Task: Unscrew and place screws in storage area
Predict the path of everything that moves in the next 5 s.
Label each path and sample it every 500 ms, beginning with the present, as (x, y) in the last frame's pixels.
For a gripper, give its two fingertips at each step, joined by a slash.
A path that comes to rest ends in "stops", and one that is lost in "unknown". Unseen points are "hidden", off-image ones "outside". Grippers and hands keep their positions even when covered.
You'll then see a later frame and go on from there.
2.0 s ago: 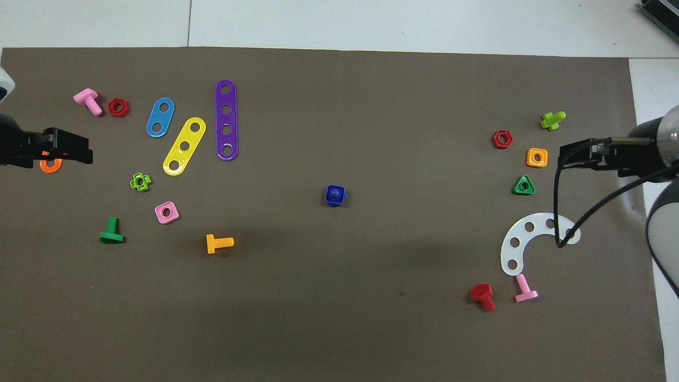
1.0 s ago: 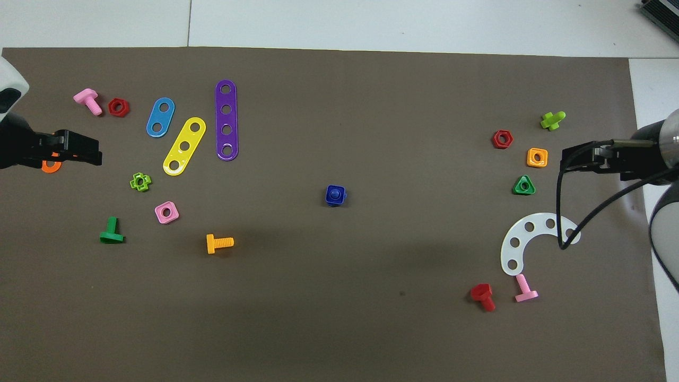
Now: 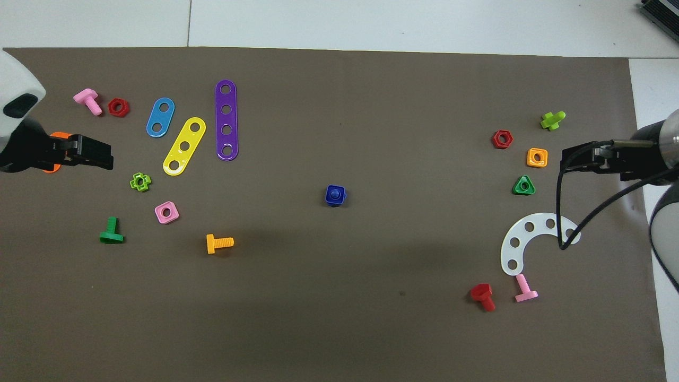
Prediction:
blue square nut: (335, 194) (335, 194) (335, 194) (335, 194) (335, 194) hidden hidden (255, 155) (221, 177) (212, 184) (212, 184)
robot's left gripper: (128, 166)/(73, 167) (266, 152)/(222, 158) (337, 160)/(297, 163) (344, 172)/(309, 172) (349, 186)/(316, 185) (345, 193)/(327, 192) (342, 188)/(323, 187) (260, 150)/(240, 151) (220, 180)/(203, 176) (199, 164)/(163, 157) (90, 173)/(41, 168)
robot's right gripper: (622, 173)/(565, 167) (622, 173)/(565, 167) (622, 173)/(565, 167) (623, 173)/(566, 167) (622, 173)/(565, 167) (620, 173)/(563, 167) (618, 173)/(561, 168) (581, 170)/(525, 170) (456, 166)/(409, 165) (381, 173)/(342, 173) (352, 184)/(319, 187)

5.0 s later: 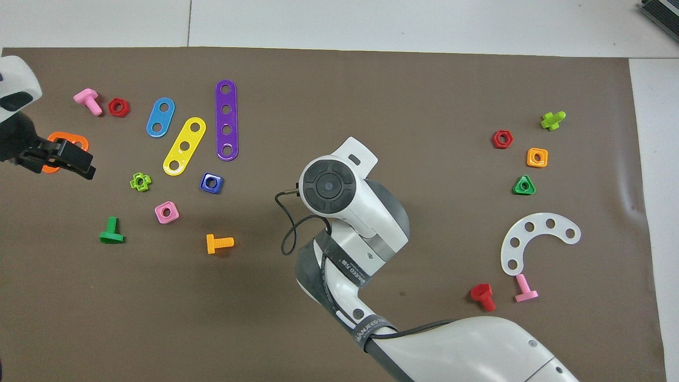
blue triangular-head screw: hidden hidden hidden hidden hidden (454, 183) (472, 187) stops
robot's left gripper: (84, 173)/(34, 168) (47, 176)/outside (64, 149)/(4, 144) (55, 160)/outside (65, 158)/(3, 159) (54, 162)/outside stops
robot's right gripper: (351, 185)/(318, 188) (344, 190)/(321, 192) (344, 194)/(325, 196) (344, 193)/(336, 193) (415, 178)/(407, 178) (464, 178)/(456, 179) (479, 182)/(472, 182) (505, 173)/(472, 176) (549, 160)/(504, 162) (593, 151)/(537, 153) (618, 174)/(558, 175)

